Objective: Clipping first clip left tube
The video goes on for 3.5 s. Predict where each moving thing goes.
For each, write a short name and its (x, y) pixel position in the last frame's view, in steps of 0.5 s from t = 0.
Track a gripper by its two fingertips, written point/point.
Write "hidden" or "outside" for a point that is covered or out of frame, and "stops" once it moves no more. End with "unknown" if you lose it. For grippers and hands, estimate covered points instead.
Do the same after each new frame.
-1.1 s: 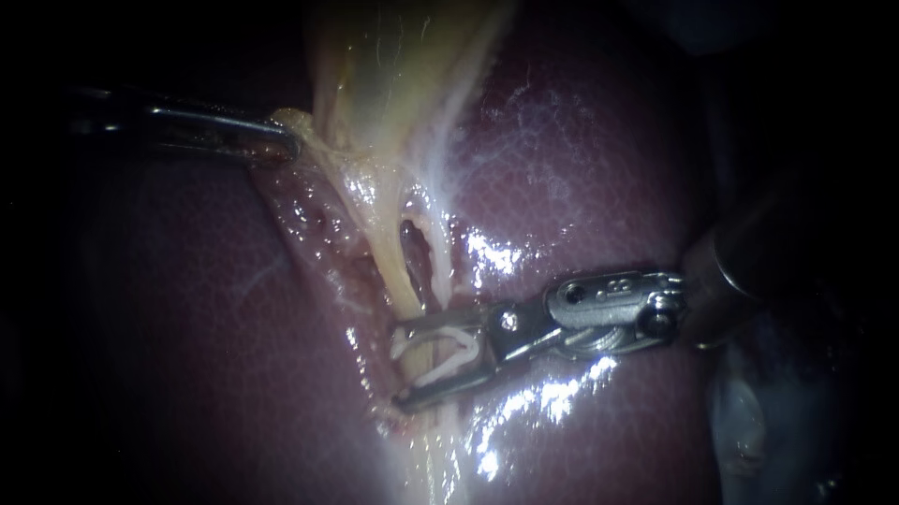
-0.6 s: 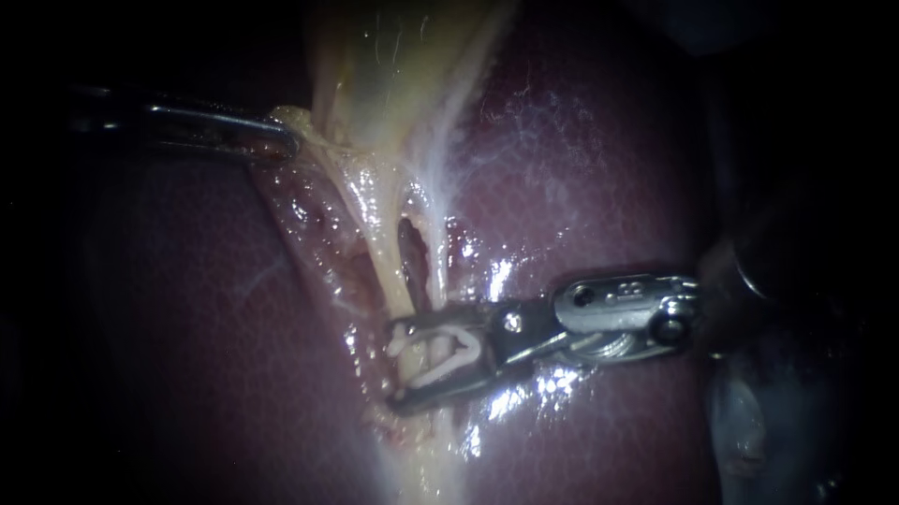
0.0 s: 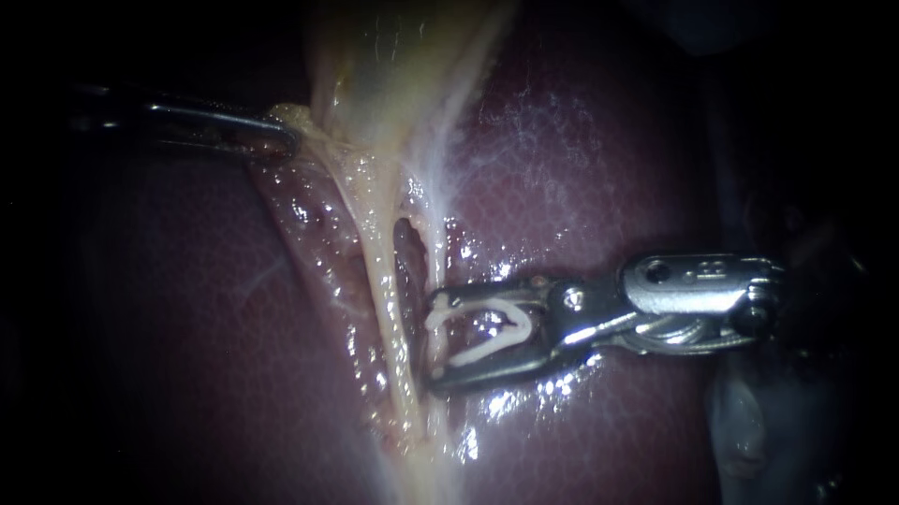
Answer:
white surgical clip: (482, 328) (468, 333) (454, 337) (440, 344) (426, 361) (409, 378) (389, 393) (386, 389)
right gripper: (428, 299)/(430, 384) (418, 308)/(419, 385) (407, 317)/(409, 385) (395, 330)/(399, 390) (375, 357)/(390, 414) (355, 378)/(379, 433) (336, 391)/(364, 445) (333, 403)/(341, 418)

